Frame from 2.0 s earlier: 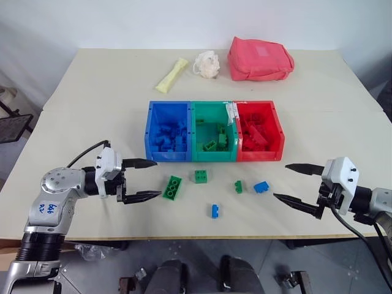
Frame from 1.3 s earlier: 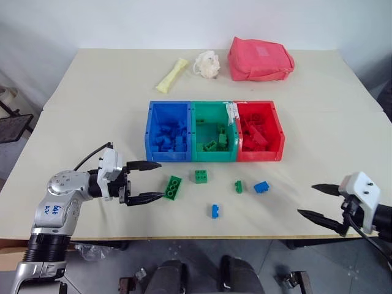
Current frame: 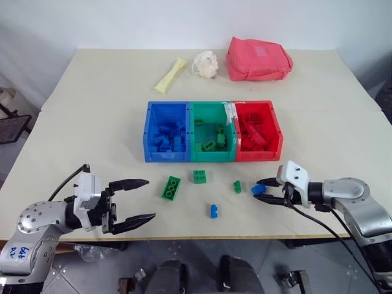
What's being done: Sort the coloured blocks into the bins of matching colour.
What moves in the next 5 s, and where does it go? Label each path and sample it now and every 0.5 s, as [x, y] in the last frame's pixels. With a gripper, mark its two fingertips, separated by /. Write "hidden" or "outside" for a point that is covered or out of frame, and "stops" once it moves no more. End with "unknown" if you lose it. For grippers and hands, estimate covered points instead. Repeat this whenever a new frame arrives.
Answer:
blue square block: [258, 189] [245, 175] [198, 137] [157, 130] [158, 131] [161, 130] [163, 129] [163, 129] [160, 130] stops
small green block: [237, 187] [236, 187] [234, 187] [232, 187] [232, 186] [235, 186] [237, 187] [234, 180] [219, 150] [213, 147] [213, 148]
left gripper: [149, 182]/[156, 214] [151, 171]/[157, 202] [151, 163]/[160, 192] [153, 160]/[164, 189] [154, 161]/[162, 190] [154, 171]/[158, 202] [155, 178]/[160, 209] [155, 179]/[161, 211] [157, 174]/[163, 205] [158, 171]/[163, 202] [158, 171]/[162, 201]
right gripper: [256, 182]/[253, 196] [243, 168]/[239, 181] [199, 127]/[192, 144] [174, 114]/[163, 140] [221, 143]/[214, 173] [270, 178]/[264, 207] [238, 175]/[233, 200] [231, 171]/[228, 184] [221, 125]/[213, 145] [233, 136]/[225, 164] [248, 168]/[245, 198]

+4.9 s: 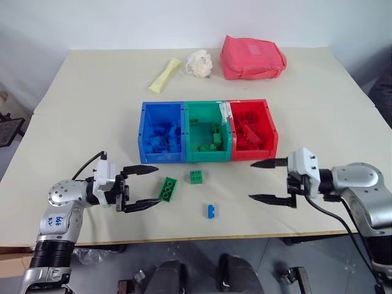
narrow blue block: [211, 211] [212, 211] [213, 211] [213, 211] [209, 204] [194, 175] [173, 136] [164, 144] [158, 163] [157, 171] [157, 171]
left gripper: [159, 169]/[162, 199] [158, 177]/[160, 209] [157, 185]/[158, 218] [157, 191]/[159, 225] [157, 188]/[159, 222] [157, 185]/[160, 218] [157, 183]/[160, 216] [150, 177]/[156, 208] [142, 170]/[151, 199] [123, 176]/[135, 201] [115, 185]/[130, 210]
right gripper: [251, 165]/[248, 196] [236, 176]/[235, 207] [221, 187]/[222, 218] [209, 197]/[209, 227] [204, 194]/[204, 213] [191, 165]/[187, 182] [173, 121]/[164, 143] [184, 125]/[176, 151] [203, 141]/[196, 169] [228, 154]/[225, 185] [242, 160]/[243, 190]

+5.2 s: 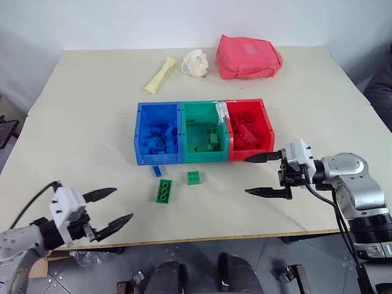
blue square block: [156, 131] [160, 130] [164, 129] [165, 129] [165, 129] [165, 129] [165, 129] [165, 129] hidden [163, 129] [164, 129]
small green block: [209, 148] [213, 148] [217, 148] [218, 148] [218, 148] [218, 148] [218, 148] hidden [221, 148] [216, 148] [217, 148]
narrow blue block: [157, 171] [160, 170] [164, 168] hidden [165, 168] hidden hidden hidden [167, 168] [163, 169] [164, 168]
green square block: [193, 178] [197, 177] [199, 177] [200, 176] [200, 176] [205, 170] [210, 163] [213, 141] [211, 125] [207, 124] [207, 124]
long green block: [164, 191] [167, 190] [170, 189] hidden [171, 189] [171, 189] [170, 188] [171, 187] [172, 187] [169, 188] [169, 187]
left gripper: [117, 189]/[134, 214] [154, 181]/[174, 202] [171, 174]/[191, 194] [192, 168]/[211, 187] [192, 168]/[209, 185] [198, 162]/[214, 178] [204, 155]/[219, 169] [208, 134]/[224, 149] [200, 126]/[217, 144] [156, 156]/[166, 181] [143, 176]/[153, 203]
right gripper: [243, 160]/[245, 190] [243, 162]/[246, 192] [246, 161]/[247, 192] [250, 160]/[249, 192] [255, 162]/[252, 193] [257, 161]/[252, 191] [260, 159]/[254, 189] [268, 149]/[258, 178] [271, 141]/[258, 170] [263, 138]/[254, 167] [253, 141]/[248, 170]

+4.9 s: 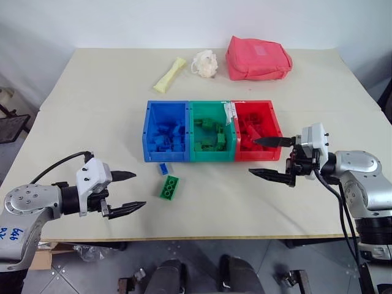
narrow blue block: [164, 168] [164, 168] [164, 168] [164, 168] [167, 168] [165, 168] [164, 168] [165, 168] [165, 168] [167, 153] [168, 137]
long green block: [169, 187] [169, 187] [186, 167] [206, 142] [205, 132] [201, 133] stops
left gripper: [137, 175]/[146, 203] [167, 179]/[178, 203] [180, 162]/[191, 181] [195, 139]/[206, 153] [208, 120]/[226, 138] [160, 138]/[172, 165] [148, 156]/[163, 179] [155, 159]/[172, 178] [161, 161]/[180, 176] [163, 146]/[179, 160] [165, 132]/[177, 144]
right gripper: [254, 141]/[248, 170] [252, 141]/[247, 170] [258, 143]/[251, 173] [264, 145]/[255, 173] [269, 149]/[258, 178] [265, 149]/[257, 178] [261, 153]/[255, 182] [260, 155]/[255, 184] [258, 157]/[255, 186] [261, 157]/[257, 186] [264, 157]/[258, 186]

